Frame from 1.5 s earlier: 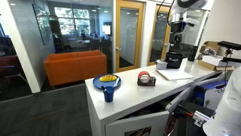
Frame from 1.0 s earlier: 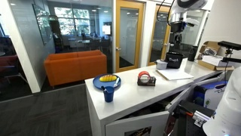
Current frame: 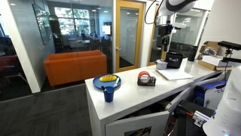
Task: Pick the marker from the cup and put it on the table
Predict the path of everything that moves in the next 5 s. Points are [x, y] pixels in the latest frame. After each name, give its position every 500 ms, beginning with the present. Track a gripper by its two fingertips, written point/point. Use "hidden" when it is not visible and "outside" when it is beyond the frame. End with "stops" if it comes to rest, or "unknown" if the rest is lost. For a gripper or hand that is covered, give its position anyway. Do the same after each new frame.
gripper: [165, 51]/[160, 53] [153, 55]/[148, 58] [144, 63]/[139, 67] [135, 70]/[130, 76] [131, 70]/[126, 76] [131, 70]/[126, 77] [123, 75]/[117, 82] [116, 80]/[110, 86] [110, 78]/[104, 85] [107, 79]/[100, 86] [105, 79]/[99, 86]

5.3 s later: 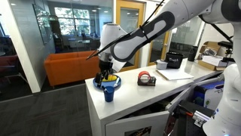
black and white marker: [107, 93] [107, 93] [107, 93] [107, 93] [107, 93] [107, 93] [106, 90] [108, 82] [111, 72] [117, 69] [125, 74]
gripper: [106, 79]/[99, 86] [106, 81]/[99, 88] [106, 82]/[100, 90] [106, 83]/[100, 90] [105, 85]/[101, 91] [104, 88]/[102, 90] [103, 87]/[102, 88] [100, 74]/[99, 75] [106, 64]/[104, 65] [114, 64]/[113, 65] [122, 71]/[121, 72]

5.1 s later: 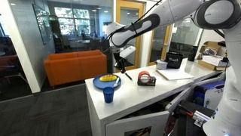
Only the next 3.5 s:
black and white marker: [128, 76] [132, 80] [133, 84] [134, 88] [134, 89] stops
gripper: [124, 72]/[123, 73] [128, 76]/[127, 78] [129, 81]/[128, 82] [130, 85]/[129, 86] [130, 84]/[129, 86] [131, 82]/[126, 87] [124, 73]/[117, 79] [119, 63]/[112, 67]

